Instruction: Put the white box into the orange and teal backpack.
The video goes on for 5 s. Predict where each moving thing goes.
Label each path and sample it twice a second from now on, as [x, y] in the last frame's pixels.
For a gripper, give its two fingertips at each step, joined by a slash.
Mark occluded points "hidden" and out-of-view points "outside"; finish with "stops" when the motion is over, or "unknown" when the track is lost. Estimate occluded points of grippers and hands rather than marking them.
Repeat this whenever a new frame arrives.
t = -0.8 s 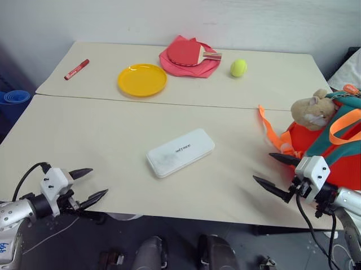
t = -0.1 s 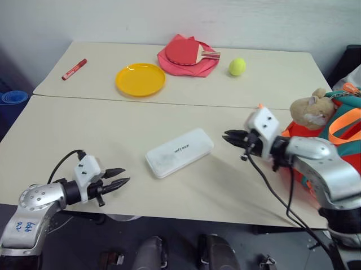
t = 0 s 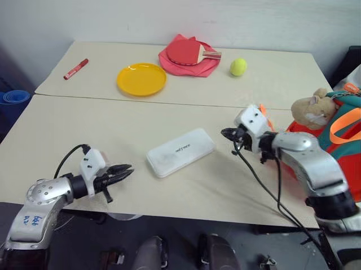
white box: [180, 152] [180, 152] [177, 159] [178, 161] [179, 163] [179, 165] [184, 166] [196, 168] [185, 160] [154, 148] [143, 130]
orange and teal backpack: [337, 145] [337, 145] [337, 145] [337, 145] [337, 145] [337, 145] [337, 145] [337, 145] [327, 140] [300, 133] [262, 132]
plush hamster keychain: [314, 111] [314, 111] [314, 111] [314, 111] [314, 111] [314, 111] [314, 111] [314, 111] [299, 108] [262, 109] [224, 129]
left gripper: [132, 165]/[134, 170] [143, 166]/[144, 168] [142, 162]/[142, 164] [147, 161]/[150, 161] [152, 161]/[157, 157] [160, 163]/[166, 158] [169, 167]/[173, 167] [178, 168]/[182, 172] [169, 160]/[172, 167] [142, 150]/[146, 155] [131, 135]/[135, 140]
right gripper: [222, 131]/[221, 133] [210, 134]/[209, 136] [212, 151]/[211, 153] [213, 156]/[212, 158] [215, 160]/[214, 163] [215, 163]/[214, 166] [243, 178]/[236, 184] [312, 170]/[287, 179] [305, 145]/[283, 151] [245, 133]/[238, 135] [237, 152]/[232, 155]

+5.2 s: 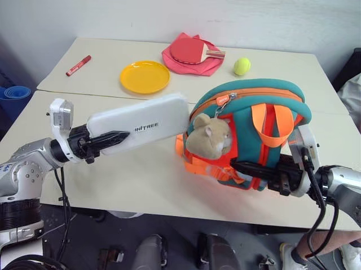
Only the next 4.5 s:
white box: [138, 123] [165, 118] [232, 115] hidden hidden hidden hidden hidden hidden hidden
orange and teal backpack: [246, 132] [249, 132] [252, 130] [241, 128] [246, 127] [246, 127] [240, 124] [237, 126] [245, 125] [245, 125]
plush hamster keychain: [209, 137] [210, 137] [202, 133] [190, 132] [202, 130] [210, 132] [169, 102] [162, 137] [174, 147] [174, 145]
left gripper: [126, 129]/[130, 133] [149, 121]/[153, 127] [217, 114]/[220, 121] [213, 107]/[214, 125] [186, 113]/[180, 138] [206, 116]/[212, 147] [165, 94]/[169, 106] [160, 131]/[163, 140] [163, 146]/[167, 161] [125, 161]/[133, 186]
right gripper: [234, 159]/[230, 164] [227, 160]/[223, 164] [223, 159]/[219, 163] [218, 152]/[214, 156] [220, 151]/[216, 154] [220, 151]/[216, 154] [221, 147]/[217, 151] [233, 147]/[228, 151] [248, 152]/[237, 160] [301, 170]/[283, 194]

